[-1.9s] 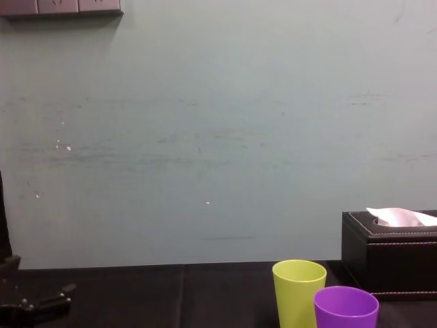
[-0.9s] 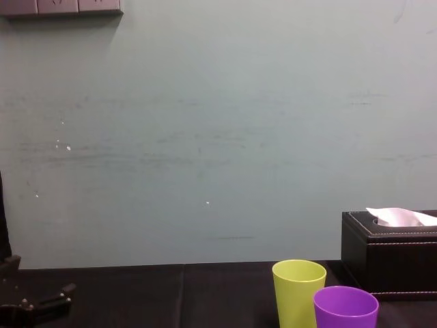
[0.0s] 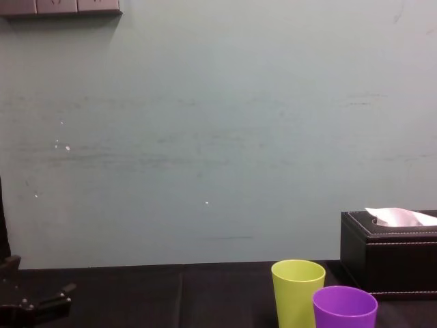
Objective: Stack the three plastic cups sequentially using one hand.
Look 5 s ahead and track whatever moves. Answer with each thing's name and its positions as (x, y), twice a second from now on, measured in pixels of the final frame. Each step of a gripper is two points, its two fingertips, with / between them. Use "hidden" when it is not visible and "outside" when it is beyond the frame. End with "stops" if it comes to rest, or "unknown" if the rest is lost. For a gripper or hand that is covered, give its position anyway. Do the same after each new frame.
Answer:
blue plastic cup: hidden hidden hidden (395, 327) (396, 327) (397, 306) (392, 269) (368, 235) (347, 223) (332, 216) (316, 217)
right gripper: outside outside outside outside outside outside (366, 267)/(399, 249) (342, 229)/(374, 215) (322, 217)/(352, 204) (308, 210)/(337, 198) (293, 211)/(321, 200)

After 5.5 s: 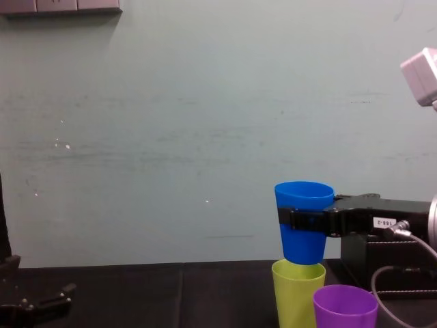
blue plastic cup: (304, 221) (303, 231) (302, 238) (301, 241) (299, 243) (298, 245) (297, 255) (298, 270) (299, 286) stops
right gripper: (282, 215)/(309, 204) (281, 225)/(308, 214) (281, 231)/(307, 220) (279, 234)/(305, 223) (277, 236)/(303, 224) (276, 237)/(301, 226) (280, 236)/(309, 224) (288, 234)/(323, 220) (295, 231)/(337, 216) (354, 280)/(398, 260) outside

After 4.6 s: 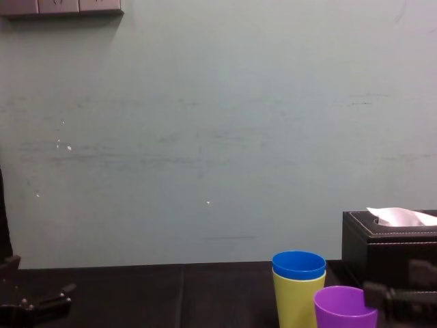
purple plastic cup: (345, 325) (345, 325) (345, 325) (345, 325) (345, 325) (345, 325) (345, 325) (345, 325) (345, 325) (346, 325) (343, 310)
right gripper: (369, 295)/(413, 273) outside outside outside outside outside outside (323, 327)/(362, 322) (320, 327)/(358, 317) (317, 327)/(352, 315) (312, 317)/(342, 303)

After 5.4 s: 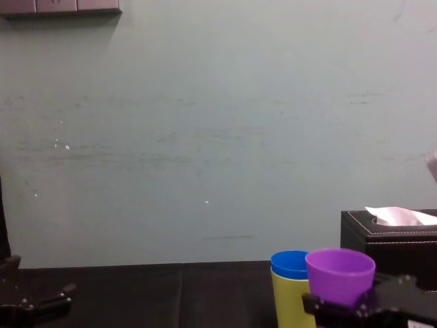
purple plastic cup: (339, 291) (327, 265) (315, 239) (304, 213) (300, 225) (299, 234) (298, 249) (298, 260) (298, 270) (298, 279) (298, 279)
right gripper: (307, 303)/(336, 284) (296, 274)/(325, 257) (286, 245)/(314, 230) (275, 217)/(302, 204) (272, 229)/(298, 215) (272, 238)/(298, 224) (270, 239)/(305, 223) (299, 238)/(338, 221) (328, 237)/(371, 220) (354, 245)/(399, 228) (363, 293)/(409, 272)

